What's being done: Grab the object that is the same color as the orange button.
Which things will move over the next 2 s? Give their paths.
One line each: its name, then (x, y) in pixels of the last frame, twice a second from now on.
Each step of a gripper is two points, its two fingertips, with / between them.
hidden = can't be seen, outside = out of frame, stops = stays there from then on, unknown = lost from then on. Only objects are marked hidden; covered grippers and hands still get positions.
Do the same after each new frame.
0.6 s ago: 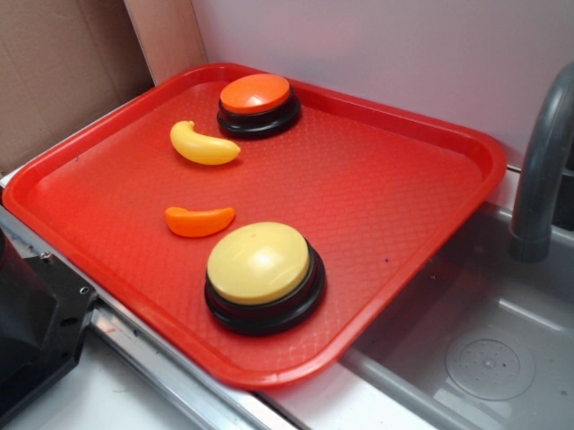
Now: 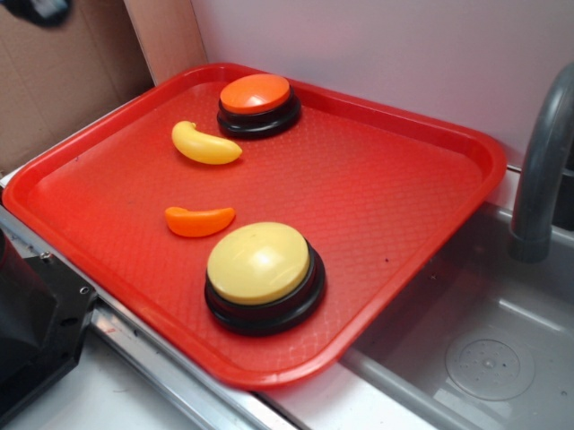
orange toy fruit slice: (199, 221) (199, 221) (199, 221) (204, 215) (208, 210)
robot's right gripper: (35, 18)/(69, 41) (168, 133)/(158, 182) (180, 176)/(161, 227) (207, 200)/(194, 247) (225, 216)/(215, 248)

